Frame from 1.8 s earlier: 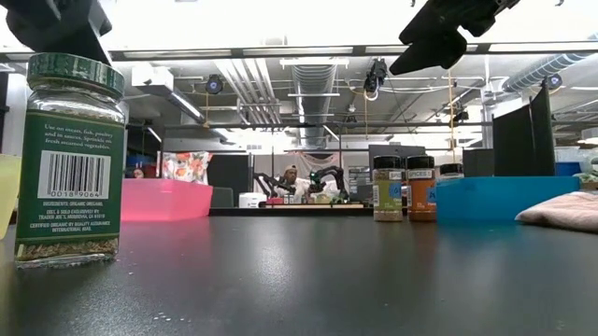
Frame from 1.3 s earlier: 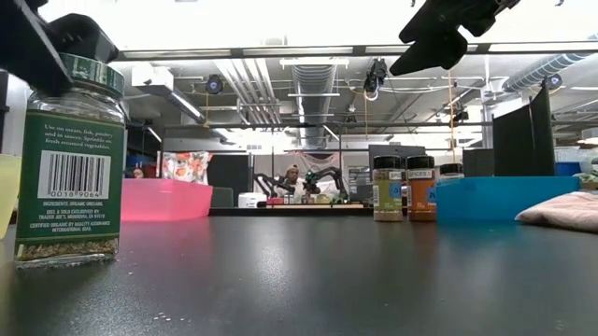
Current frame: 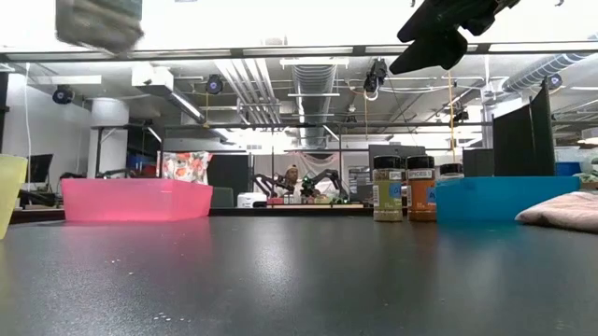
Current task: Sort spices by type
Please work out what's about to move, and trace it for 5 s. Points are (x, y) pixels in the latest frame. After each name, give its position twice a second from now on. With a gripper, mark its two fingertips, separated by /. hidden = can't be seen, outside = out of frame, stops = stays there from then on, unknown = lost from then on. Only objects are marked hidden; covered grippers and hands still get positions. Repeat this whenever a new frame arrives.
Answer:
right gripper: (398, 37)/(390, 71) (387, 33)/(379, 68) (381, 35)/(373, 69) (377, 40)/(371, 72) (377, 39)/(371, 72) (377, 38)/(371, 72) (377, 38)/(371, 72) (375, 30)/(370, 69) (398, 38)/(406, 76) (422, 49)/(444, 79) (427, 74)/(445, 91)

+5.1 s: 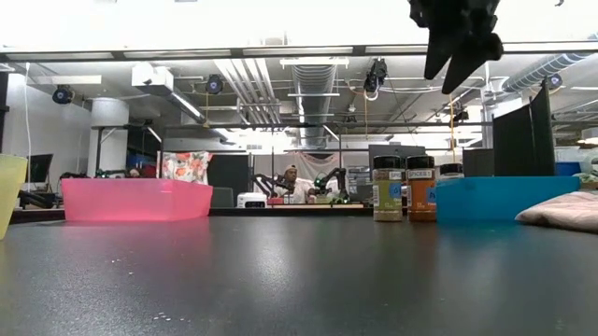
orange spice jar with black lid: (421, 189) (421, 189) (421, 189) (421, 189) (419, 189) (419, 189) (420, 181) (429, 141) (468, 126) (475, 149) (475, 157)
left gripper: outside outside (219, 0)/(222, 7) (217, 7)/(219, 24) (224, 7)/(226, 24) (227, 7)/(228, 25) stops
right gripper: (428, 79)/(445, 93) (427, 106)/(431, 105) (415, 137)/(406, 134) (422, 164)/(417, 160) (426, 173)/(419, 169) (423, 180)/(419, 175) (423, 177)/(422, 172) (430, 136)/(433, 132) (464, 126)/(479, 122) (470, 147)/(485, 144) (471, 153)/(485, 149)

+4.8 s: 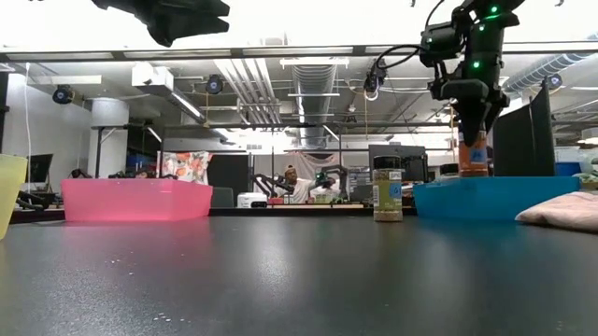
orange spice jar with black lid: (473, 151) (478, 166) (476, 172) (476, 176) (481, 181) (481, 181) (478, 182) (475, 186) stops
right gripper: (469, 147)/(483, 144) (474, 161)/(488, 158) (471, 167)/(487, 163) (471, 170)/(487, 167) (477, 174)/(491, 171) (477, 175)/(492, 171) (468, 163)/(485, 161) (457, 143)/(475, 144) (460, 103)/(491, 118) (485, 31)/(544, 79) outside

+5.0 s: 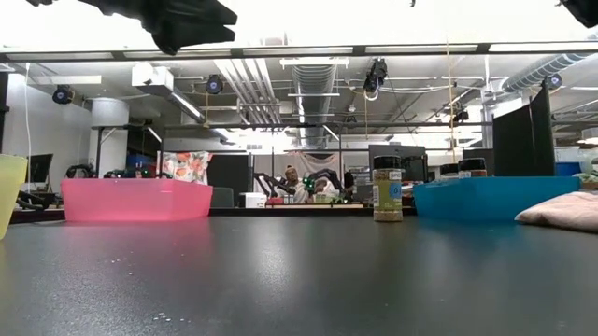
green-label herb jar: hidden hidden hidden (596, 173) (591, 170) (590, 169) (590, 168) (590, 168) (589, 168) stops
left gripper: (237, 18)/(235, 35) (237, 18)/(235, 35) (237, 18)/(235, 35) (237, 18)/(235, 35) (252, 14)/(254, 35) (271, 5)/(273, 27) (281, 2)/(283, 23) stops
right gripper: outside outside outside outside outside outside outside (596, 74)/(584, 75) (596, 98)/(564, 104) (596, 105)/(564, 111) (596, 111)/(564, 119)

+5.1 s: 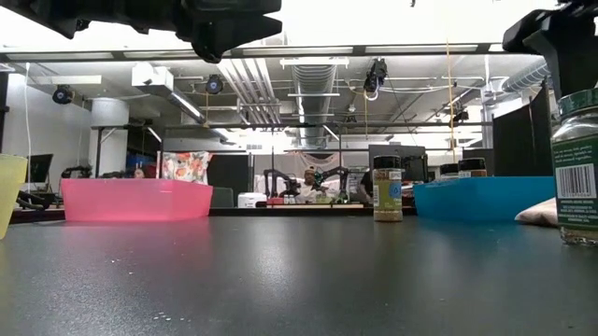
green-label herb jar: (584, 168) (510, 99) (412, 50) (324, 38) (305, 31) (280, 18) (255, 5) (239, 1) (234, 0) (230, 1) (306, 33)
left gripper: (281, 6)/(282, 26) (277, 3)/(283, 27) (276, 4)/(284, 33) (279, 21)/(280, 48) (277, 35)/(273, 50) (270, 19)/(275, 29) (263, 3)/(278, 8) (250, 0)/(267, 1) (245, 0)/(261, 0) (236, 0)/(266, 6) (237, 0)/(267, 17)
right gripper: (596, 112)/(564, 119) (534, 51)/(508, 53) (437, 14)/(423, 11) (343, 13)/(343, 10) (329, 10)/(341, 13) (326, 6)/(342, 9) (323, 1)/(344, 5) (310, 0)/(340, 17) (295, 0)/(325, 17) (290, 0)/(317, 14) (311, 26)/(321, 38)

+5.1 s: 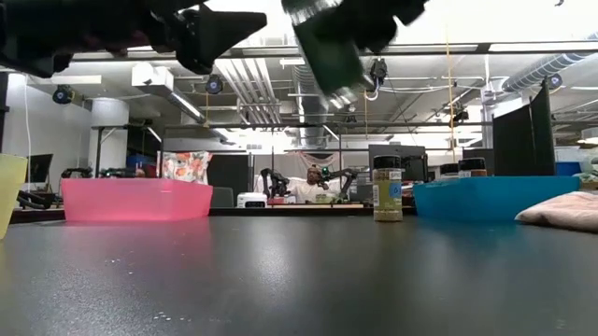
green-label herb jar: (325, 41) (329, 77) (327, 74) (316, 66) (149, 2) hidden hidden hidden hidden hidden hidden
left gripper: (238, 0)/(266, 19) (306, 5)/(297, 39) (317, 20)/(299, 43) (309, 11)/(291, 35) outside outside outside outside outside outside outside
right gripper: (316, 33)/(322, 44) (320, 73)/(326, 79) (315, 69)/(321, 76) (315, 59)/(320, 72) (320, 51)/(317, 78) (297, 33)/(298, 61) (292, 24)/(294, 53) (288, 20)/(291, 49) (286, 19)/(289, 47) stops

